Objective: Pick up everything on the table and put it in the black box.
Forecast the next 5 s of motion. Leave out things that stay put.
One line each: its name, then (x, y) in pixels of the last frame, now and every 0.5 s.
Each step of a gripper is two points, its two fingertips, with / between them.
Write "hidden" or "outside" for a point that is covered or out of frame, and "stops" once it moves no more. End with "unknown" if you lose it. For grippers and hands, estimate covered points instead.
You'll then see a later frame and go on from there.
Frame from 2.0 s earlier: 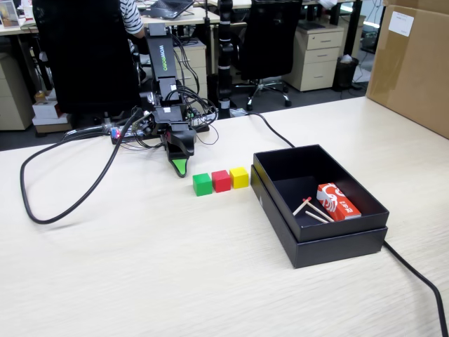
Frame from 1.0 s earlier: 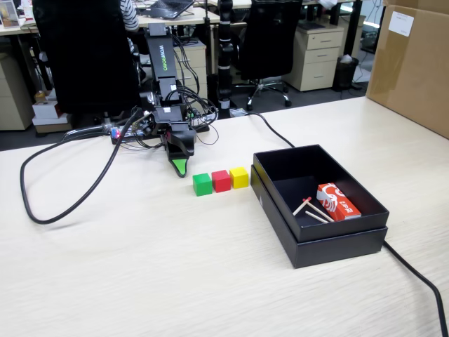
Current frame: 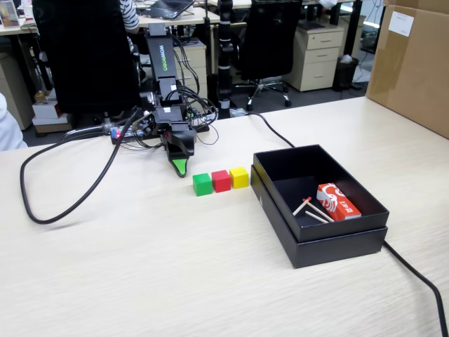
green cube: (203, 184) (203, 184) (203, 184) (203, 184) (203, 184) (204, 177) (246, 145) (302, 150) (302, 185) stops
black robot gripper: (182, 176)/(190, 154) (182, 175)/(191, 159) (182, 164)/(189, 166) (191, 176)/(200, 187) (197, 184)/(204, 198) (200, 181)/(203, 192) (240, 155)/(251, 156) (294, 159)/(314, 158) (280, 184)/(297, 189) (245, 169)/(261, 175) (210, 154)/(225, 161)

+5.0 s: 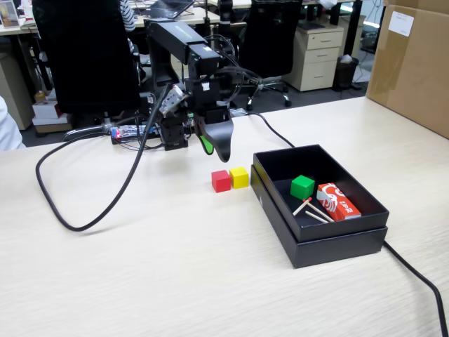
red cube: (221, 181) (221, 181) (221, 181) (221, 178) (288, 124) (289, 151) (290, 178) (290, 194) stops
black robot gripper: (210, 154)/(225, 161) (212, 166)/(225, 178) (214, 178)/(224, 195) (216, 180)/(220, 189) (276, 135)/(292, 131) (276, 149)/(294, 144) (276, 163)/(297, 157) (261, 159)/(282, 154) (234, 147)/(253, 148) (224, 162)/(239, 176) (228, 169)/(243, 185)

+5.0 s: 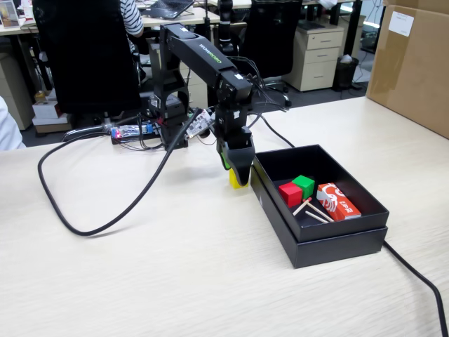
yellow cube: (239, 178) (239, 178) (246, 164) (265, 130) (285, 160) (284, 176) (273, 181) stops
black robot gripper: (228, 169)/(243, 185) (227, 171)/(242, 188) (237, 167)/(247, 175) (254, 141)/(269, 140) (276, 167)/(292, 168) (276, 178)/(304, 183) (262, 138)/(288, 124) (196, 136)/(199, 121) (186, 165)/(185, 157) (186, 176)/(189, 154) (186, 176)/(189, 154)

